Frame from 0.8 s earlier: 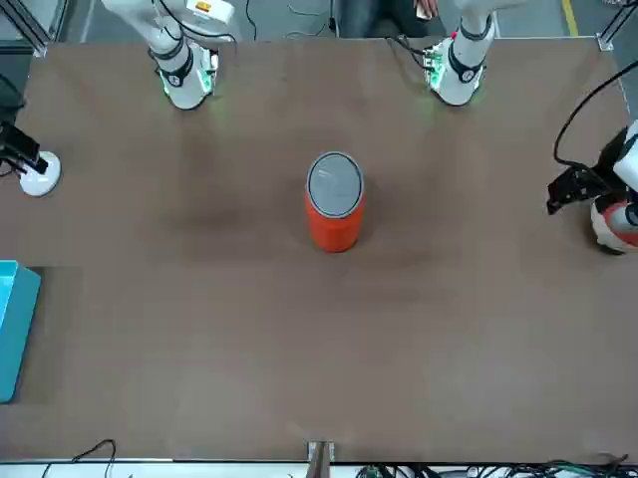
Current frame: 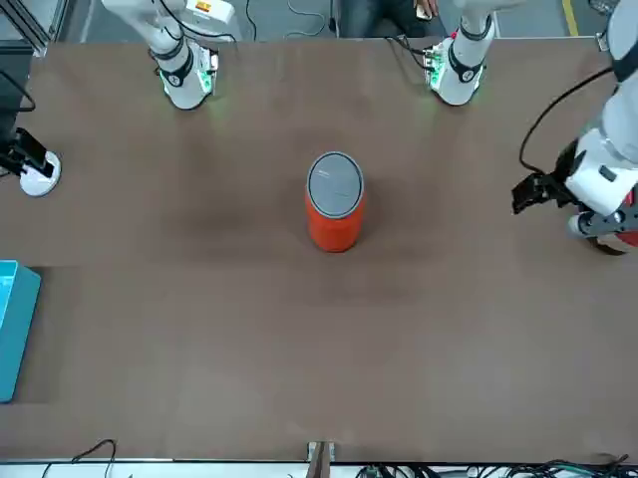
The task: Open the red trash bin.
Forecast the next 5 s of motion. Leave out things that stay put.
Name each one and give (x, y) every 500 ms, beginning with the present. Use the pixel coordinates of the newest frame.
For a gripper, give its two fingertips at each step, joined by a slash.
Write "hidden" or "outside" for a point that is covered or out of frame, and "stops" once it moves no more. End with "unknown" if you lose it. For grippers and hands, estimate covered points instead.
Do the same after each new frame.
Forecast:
left gripper: (49, 176)/(52, 169) (124, 176)/(128, 171) (200, 176)/(204, 172) (264, 176)/(268, 174) (298, 174)/(302, 172) (312, 168)/(316, 166) (319, 166)/(323, 164) (319, 175)/(323, 173) (317, 182)/(321, 181) (317, 186)/(321, 185) (317, 187)/(321, 186)
right gripper: (513, 208)/(516, 213) (462, 202)/(467, 206) (411, 196)/(417, 199) (377, 193)/(384, 196) (369, 194)/(376, 196) stops

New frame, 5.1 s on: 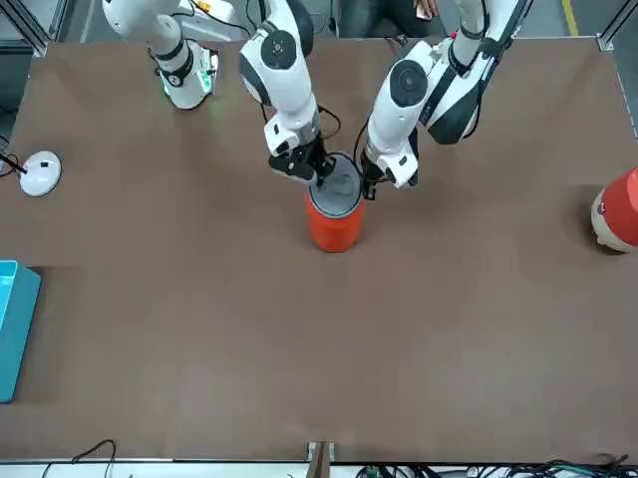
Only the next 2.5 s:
left gripper: (317, 187)/(321, 186) (297, 185)/(301, 184) (253, 186)/(257, 184) (153, 189)/(157, 187) (55, 190)/(59, 186) (53, 190)/(57, 186)
right gripper: (366, 197)/(373, 199) (366, 198)/(373, 200) (376, 203)/(385, 206) (410, 216)/(420, 220) (467, 212)/(475, 218) (518, 193)/(523, 200)

